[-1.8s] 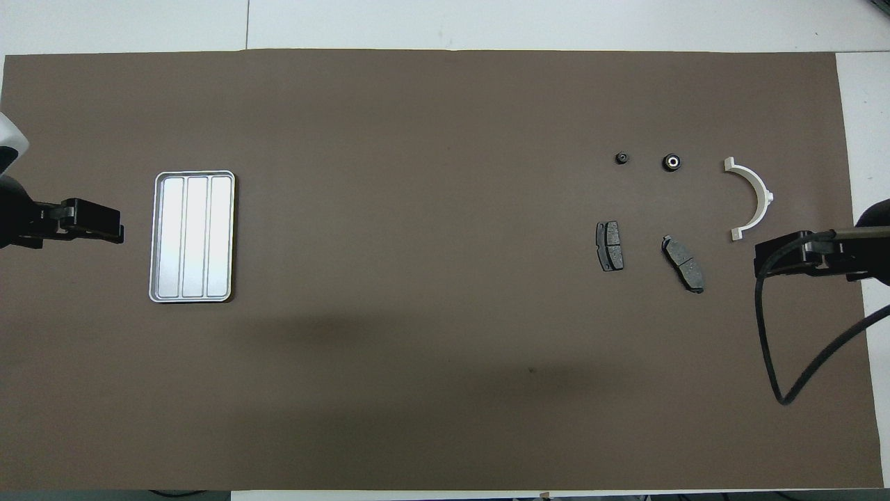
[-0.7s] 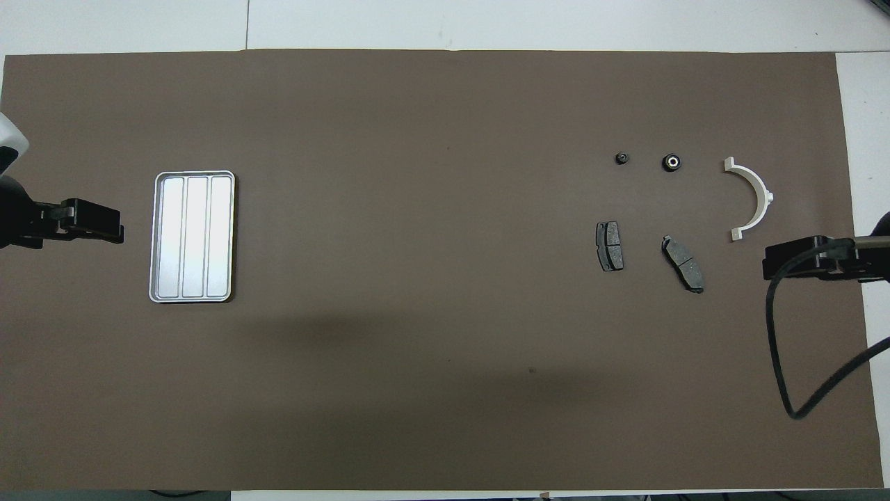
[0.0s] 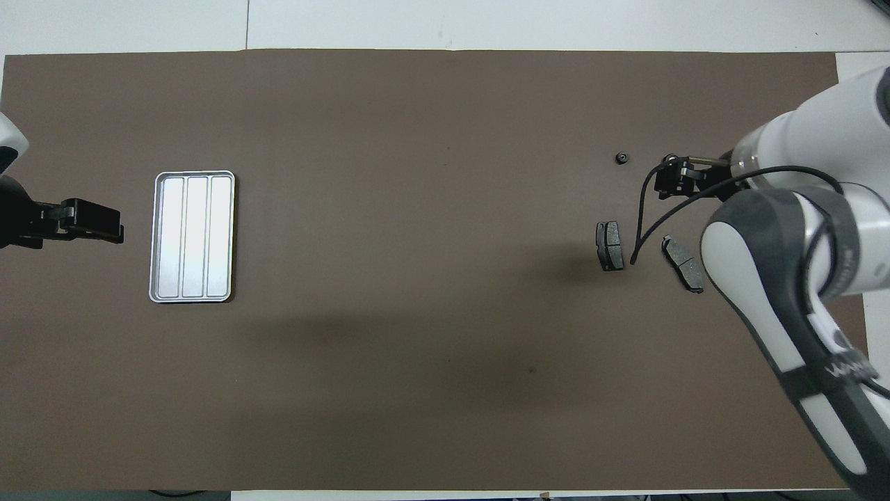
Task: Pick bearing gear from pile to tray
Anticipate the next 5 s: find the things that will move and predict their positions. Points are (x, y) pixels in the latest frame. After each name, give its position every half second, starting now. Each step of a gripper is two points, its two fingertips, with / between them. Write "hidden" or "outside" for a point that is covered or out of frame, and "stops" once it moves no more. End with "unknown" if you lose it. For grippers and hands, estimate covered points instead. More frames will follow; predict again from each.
robot's right gripper: (721, 203)/(662, 191) (664, 171)/(616, 155) (650, 164)/(605, 147) (642, 163)/(607, 148) (628, 159)/(614, 152) (628, 160)/(615, 154) (615, 163)/(601, 159) (469, 206)/(456, 196) (392, 241)/(382, 232) stops

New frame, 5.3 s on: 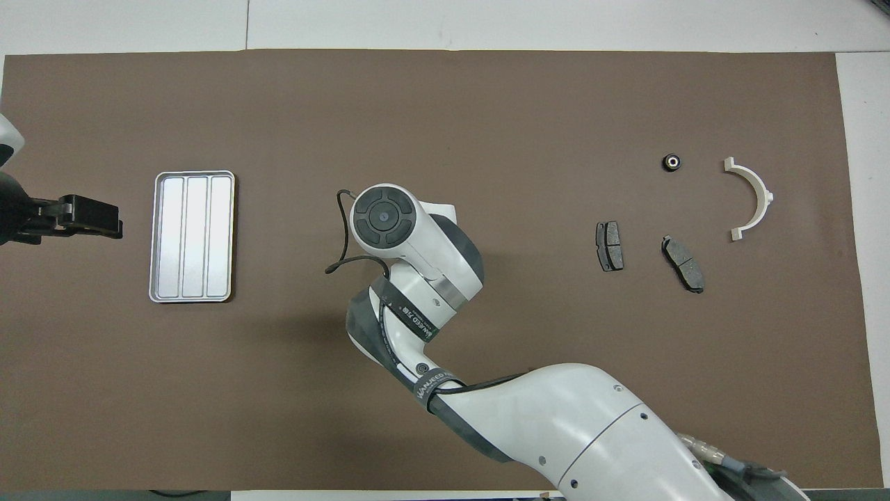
robot's left gripper: (114, 227)/(36, 233) (276, 230)/(202, 248) (381, 207)/(327, 221) (414, 212)/(367, 227) (413, 221)/(367, 234) (412, 230)/(366, 243) (412, 232)/(372, 244) (393, 230)/(382, 233) (255, 165)/(240, 167) (108, 206)/(93, 206) (163, 252)/(150, 253)
robot's right gripper: (421, 244)/(398, 221) (583, 167)/(533, 138) (716, 153)/(664, 136) (706, 161)/(658, 147) (699, 166)/(654, 152) (685, 167)/(657, 156) (681, 165)/(662, 158) (682, 168)/(665, 162) (691, 166)/(671, 161) (603, 180)/(582, 171) (446, 224)/(430, 211)

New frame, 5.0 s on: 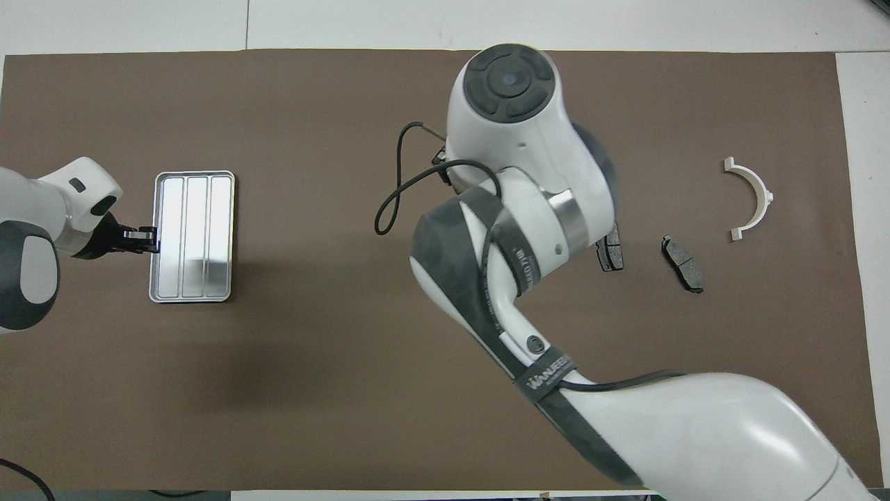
robot's left gripper: (161, 252)/(148, 252) (185, 259)/(173, 260) (201, 264)/(189, 266) (206, 266)/(193, 267) (212, 261)/(182, 263) (296, 201)/(240, 212) (411, 212)/(359, 223) (424, 205)/(376, 217) (421, 215)/(375, 228) (423, 217)/(383, 228) (413, 218)/(396, 223)
robot's right gripper: (451, 222)/(434, 208) (411, 231)/(398, 218) (413, 231)/(401, 218) (430, 239)/(404, 212) (501, 186)/(460, 148) (662, 134)/(603, 125) (713, 129)/(654, 123) (738, 129)/(676, 123) (822, 202)/(739, 197) (821, 240)/(738, 244) (817, 242)/(735, 244)

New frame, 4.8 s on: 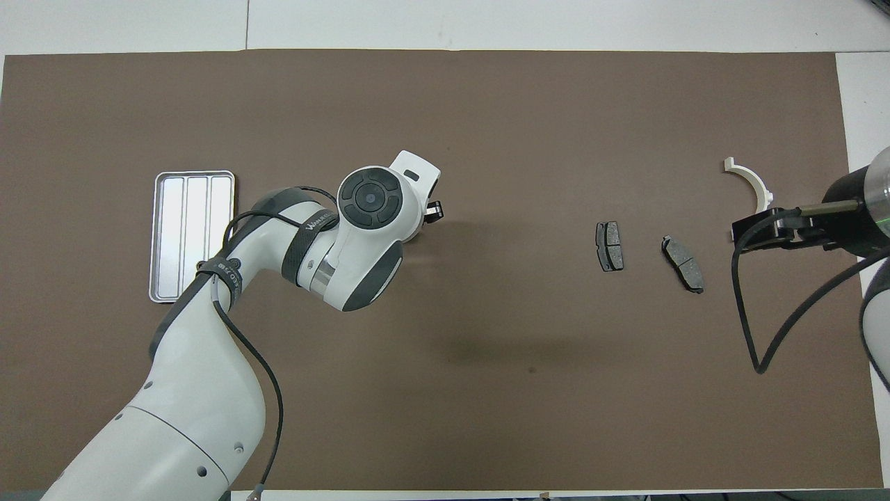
large black bearing gear: hidden hidden (185, 153) (149, 170) (172, 198) (194, 214) (203, 222) stops
robot's left gripper: (415, 218)/(394, 224) (398, 208)/(381, 213) (239, 149)/(217, 153) (146, 175)/(127, 177) (177, 198)/(159, 199) (200, 211)/(182, 212) (207, 218)/(189, 220) (211, 213)/(175, 216) (141, 149)/(77, 156) (118, 194)/(44, 201) (119, 224)/(45, 230)
robot's right gripper: (823, 240)/(740, 244) (807, 243)/(727, 242) (808, 231)/(728, 229) (807, 231)/(727, 229) (808, 227)/(728, 225) stops

